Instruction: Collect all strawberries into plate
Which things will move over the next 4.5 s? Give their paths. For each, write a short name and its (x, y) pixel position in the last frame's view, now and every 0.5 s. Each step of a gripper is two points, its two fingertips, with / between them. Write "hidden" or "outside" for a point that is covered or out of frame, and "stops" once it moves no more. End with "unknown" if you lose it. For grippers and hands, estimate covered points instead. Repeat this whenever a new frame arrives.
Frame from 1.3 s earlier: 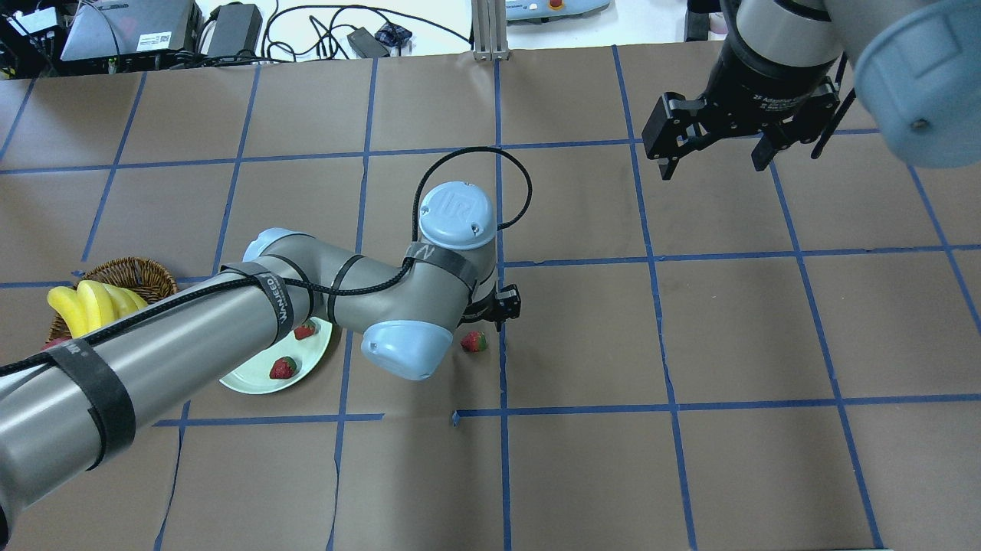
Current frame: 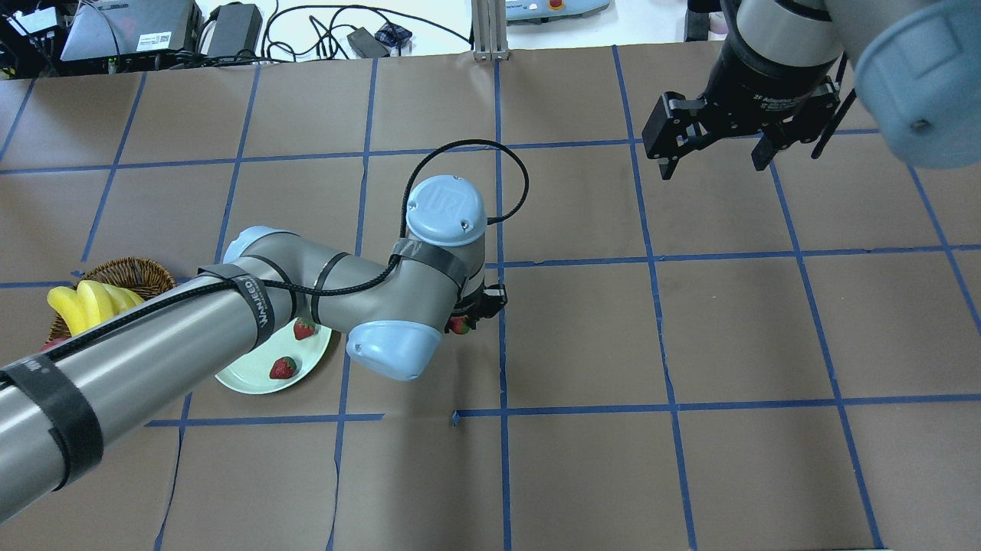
red strawberry: (458, 323) (378, 331) (298, 339) (252, 350) (238, 358) (230, 358) stops
robot's left gripper: (440, 323)/(463, 320) (333, 314)/(356, 315) (254, 336)/(278, 338) (235, 312)/(293, 317) (284, 234)/(353, 235) (244, 189)/(320, 194) (220, 167)/(299, 169) (229, 172)/(308, 167) (230, 184)/(309, 179) (229, 187)/(309, 182)

